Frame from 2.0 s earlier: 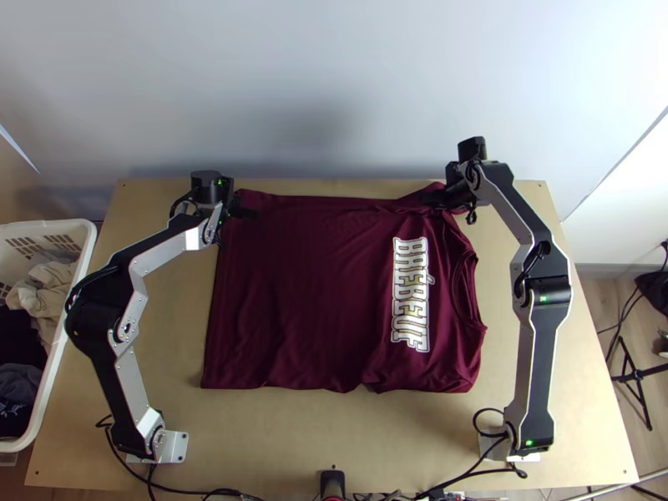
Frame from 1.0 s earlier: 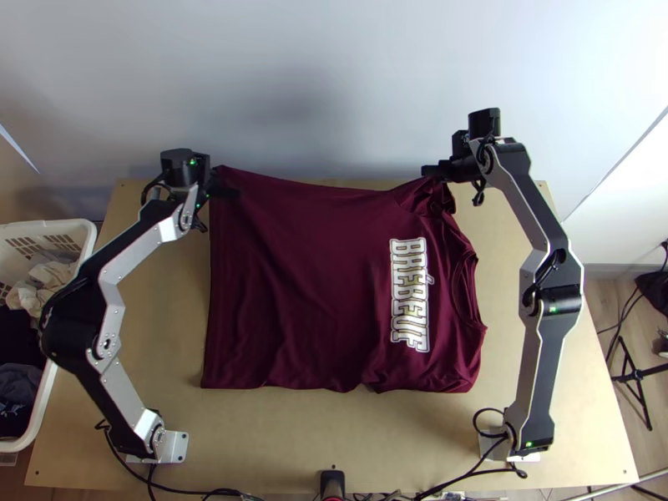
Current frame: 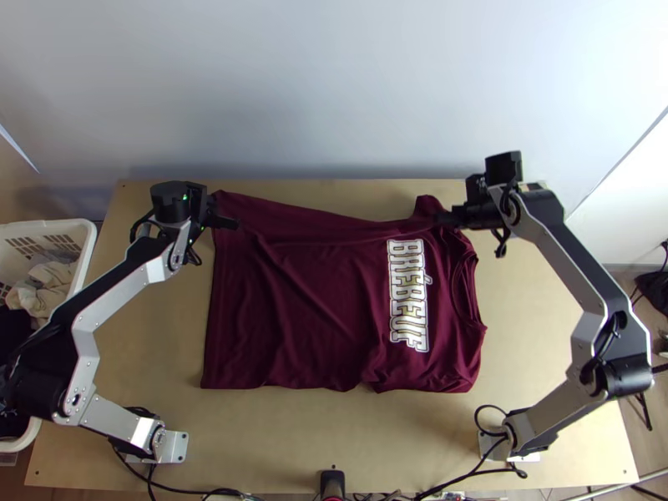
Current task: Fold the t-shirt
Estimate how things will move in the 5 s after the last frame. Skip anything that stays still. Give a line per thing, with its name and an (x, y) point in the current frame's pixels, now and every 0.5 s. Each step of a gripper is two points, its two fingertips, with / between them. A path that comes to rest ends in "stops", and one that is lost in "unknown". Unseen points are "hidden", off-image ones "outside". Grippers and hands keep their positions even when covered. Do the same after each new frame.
maroon t-shirt: (339, 298) (341, 307) (343, 310) (344, 313) stops
robot's left gripper: (213, 198)/(213, 198) (209, 216)/(209, 216) (214, 236)/(214, 236) (213, 252)/(213, 252) (210, 268)/(210, 268) (211, 275)/(211, 275) (212, 283)/(212, 283) (214, 289)/(214, 289) (210, 295)/(210, 295) (209, 299)/(209, 299) (208, 307)/(208, 307)
robot's right gripper: (449, 219)/(449, 219) (453, 241)/(453, 241) (453, 265)/(453, 265) (454, 283)/(454, 283) (453, 297)/(453, 297) (451, 307)/(451, 307) (449, 310)/(450, 310) (448, 315)/(448, 315) (448, 317)/(448, 317) (448, 320)/(449, 320) (450, 324)/(450, 324)

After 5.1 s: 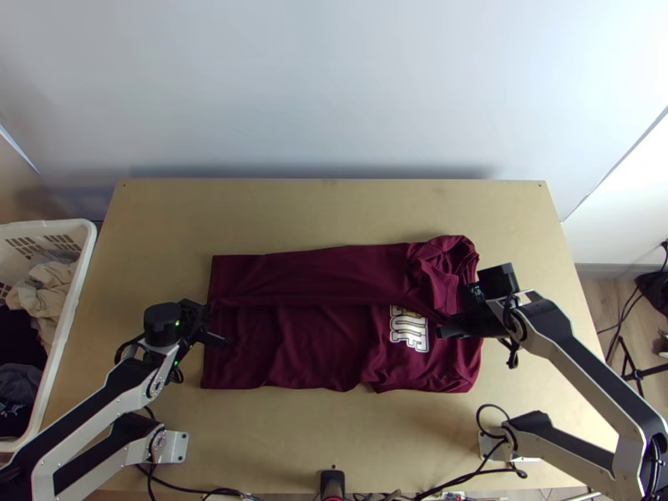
robot's left gripper: (209, 308)/(209, 308) (200, 320)/(222, 331) (199, 342)/(222, 354) (196, 353)/(219, 368) (194, 368)/(215, 386) (207, 382)/(213, 388) (212, 380)/(212, 380) (210, 363)/(210, 363) (211, 351)/(211, 351) (213, 341)/(213, 341) (213, 338)/(213, 338)
robot's right gripper: (450, 324)/(450, 324) (436, 321)/(469, 313) (439, 314)/(475, 307) (442, 313)/(478, 305) (445, 310)/(480, 303) (450, 309)/(486, 301) (445, 323)/(479, 307) (444, 390)/(465, 358) (436, 402)/(450, 369) (434, 398)/(448, 367) (438, 385)/(444, 371)

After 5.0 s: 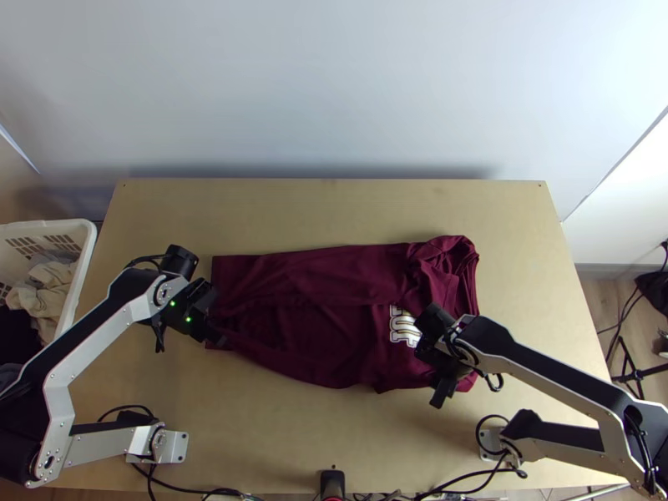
maroon t-shirt: (351, 312) (351, 310) (350, 300) (349, 290) (348, 284) (347, 279) (347, 275) stops
robot's left gripper: (213, 338)/(213, 338) (208, 331)/(208, 331) (197, 317)/(197, 317) (196, 298)/(196, 298) (198, 285)/(198, 285) (202, 268)/(202, 268) (205, 259)/(205, 259) (208, 254)/(208, 254) (211, 254)/(211, 254) (209, 255)/(217, 258) (188, 265)/(213, 270)
robot's right gripper: (438, 385)/(444, 371) (439, 357)/(439, 357) (444, 322)/(445, 322) (450, 295)/(450, 295) (446, 271)/(446, 270) (440, 253)/(441, 253) (439, 239)/(439, 239) (439, 236)/(439, 236) (438, 239)/(438, 239) (430, 247)/(449, 237) (431, 239)/(463, 225)

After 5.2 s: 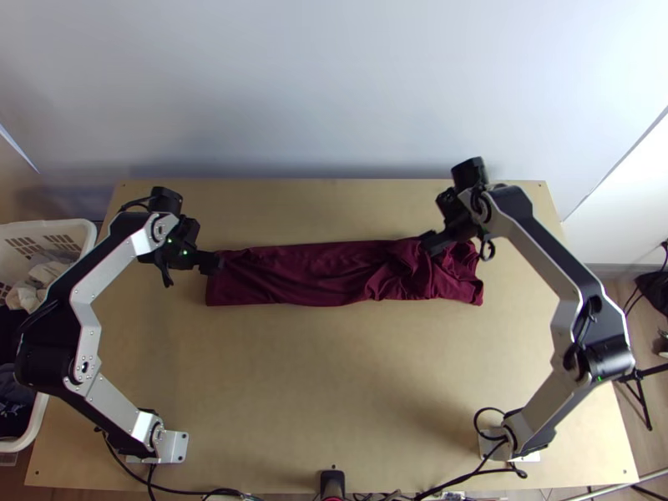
maroon t-shirt: (347, 272) (347, 272) (347, 272) (347, 271) (347, 270) (352, 264) (360, 260) (379, 259) (397, 262) (409, 264) (414, 266)
robot's left gripper: (191, 269)/(216, 274) (198, 274)/(223, 278) (207, 277)/(228, 281) (226, 277)/(227, 277) (237, 256)/(238, 256) (250, 227)/(250, 227) (272, 215)/(273, 215) (305, 208)/(306, 209) (362, 210)/(363, 210) (421, 228)/(421, 229) (447, 243)/(448, 243)
robot's right gripper: (426, 246)/(458, 229) (416, 274)/(447, 255) (415, 282)/(444, 263) (416, 284)/(445, 265) (415, 294)/(444, 276) (415, 301)/(443, 283) (418, 294)/(447, 277) (431, 265)/(465, 246) (462, 246)/(502, 229) (479, 238)/(523, 223) (486, 240)/(532, 224)

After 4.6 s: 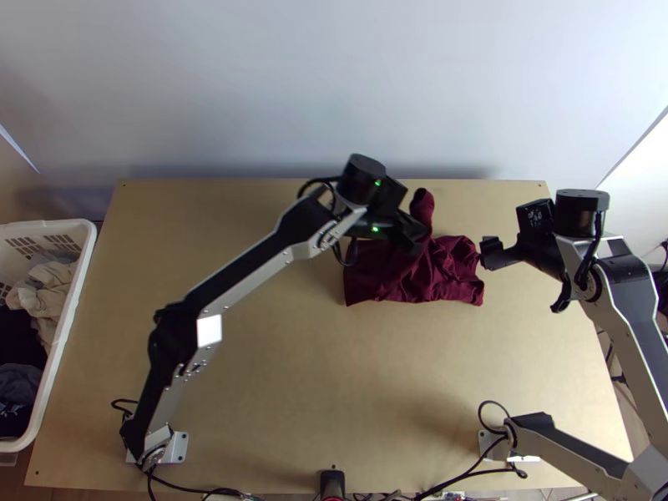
maroon t-shirt: (411, 264) (415, 266) (415, 268) (415, 269) (414, 270) (414, 270) (414, 270) (414, 270) (415, 270) (419, 268) (440, 258)
robot's left gripper: (428, 232)/(429, 232) (449, 244)/(449, 244) (451, 242)/(451, 243) (453, 264)/(462, 274) (413, 223)/(439, 245) (336, 212)/(366, 229) (307, 218)/(337, 235) (290, 218)/(321, 235) (259, 212)/(291, 229) (227, 216)/(262, 231) (213, 215)/(248, 228)
robot's right gripper: (480, 238)/(525, 223) (487, 241)/(533, 226) (486, 247)/(531, 232) (483, 252)/(526, 237) (473, 258)/(514, 242) (432, 260)/(464, 245) (436, 289)/(466, 275) (448, 286)/(481, 272) (405, 279)/(434, 262) (404, 279)/(432, 263) (428, 265)/(458, 253)

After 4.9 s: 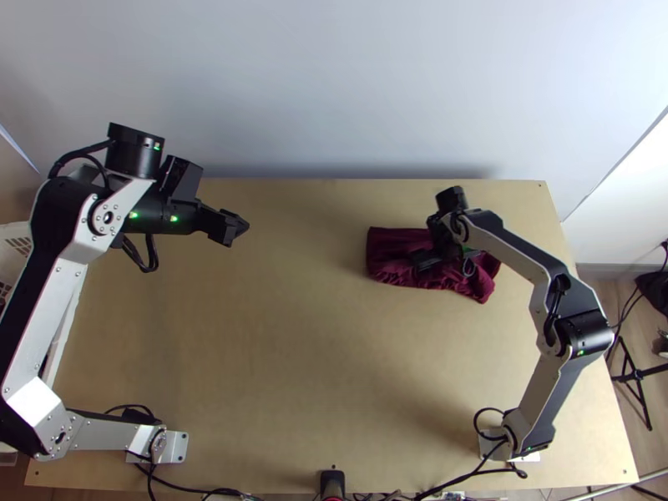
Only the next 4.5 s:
maroon t-shirt: (433, 261) (466, 248) (508, 236) (535, 231) stops
robot's left gripper: (214, 215)/(249, 229) (207, 218)/(242, 232) (191, 225)/(227, 238) (178, 223)/(214, 236) (160, 216)/(198, 228) (120, 212)/(163, 223) (79, 244)/(128, 248) (56, 290)/(111, 285) (86, 304)/(132, 297) (110, 316)/(150, 309)
robot's right gripper: (424, 266)/(454, 254) (455, 255)/(488, 249) (499, 236)/(533, 242) (535, 227)/(567, 240) (525, 229)/(557, 241) (515, 202)/(553, 211) (486, 211)/(531, 209) (482, 260)/(527, 255) (499, 294)/(548, 291) (491, 305)/(533, 308)

